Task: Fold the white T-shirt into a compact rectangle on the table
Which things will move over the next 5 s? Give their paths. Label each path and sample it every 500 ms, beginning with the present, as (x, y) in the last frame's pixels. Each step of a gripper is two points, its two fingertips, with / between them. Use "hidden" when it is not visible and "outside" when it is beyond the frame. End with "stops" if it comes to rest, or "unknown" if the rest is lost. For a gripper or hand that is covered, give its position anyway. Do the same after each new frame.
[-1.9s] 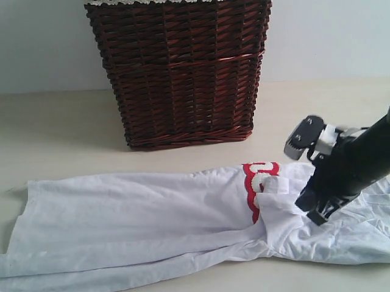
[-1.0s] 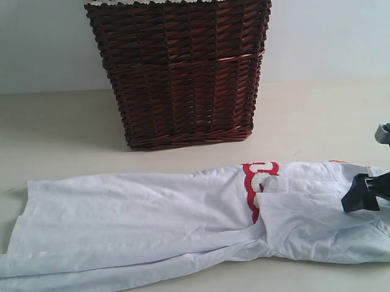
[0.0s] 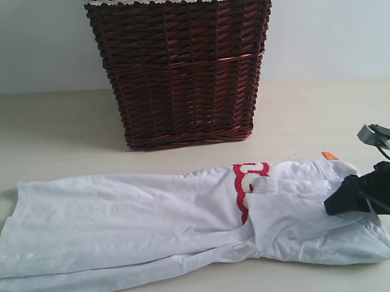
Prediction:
white T-shirt with red lettering: (187, 224) (208, 229) (235, 227) (234, 216) (242, 230) (247, 232) (239, 228) (223, 225) (207, 223) (174, 227) (152, 237)
robot's right gripper: (324, 216)/(351, 220) (373, 236)/(378, 234) outside (371, 160)/(374, 160) outside outside (360, 130)/(363, 128) (253, 137)/(257, 134) (238, 139)/(243, 138) (162, 178)/(167, 174) (108, 222)/(125, 195)

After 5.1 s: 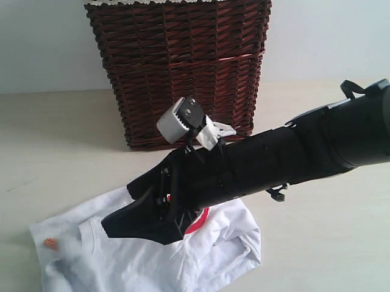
white T-shirt with red lettering: (148, 240) (153, 238) (181, 243) (196, 246) (196, 246) (196, 246) (188, 246) (173, 244) (159, 241) (156, 240) (169, 237)
robot's right gripper: (103, 226)/(126, 192) (180, 195)/(187, 188) (240, 274)/(240, 273) (171, 229)/(179, 187) (145, 227)/(143, 191) (141, 270)/(136, 236) (103, 252)/(104, 212) (113, 249)/(113, 244) (100, 217)/(111, 194) (92, 168)/(111, 137) (198, 246)/(198, 245)

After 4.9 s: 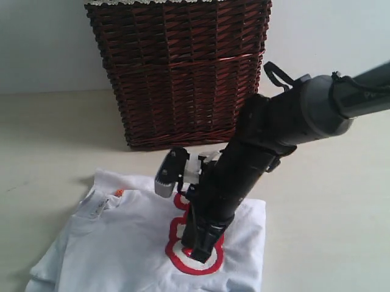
white T-shirt with red lettering: (156, 240) (222, 224) stops
robot's right gripper: (183, 241)/(183, 241) (249, 216)/(250, 215) outside outside outside outside outside outside outside outside outside

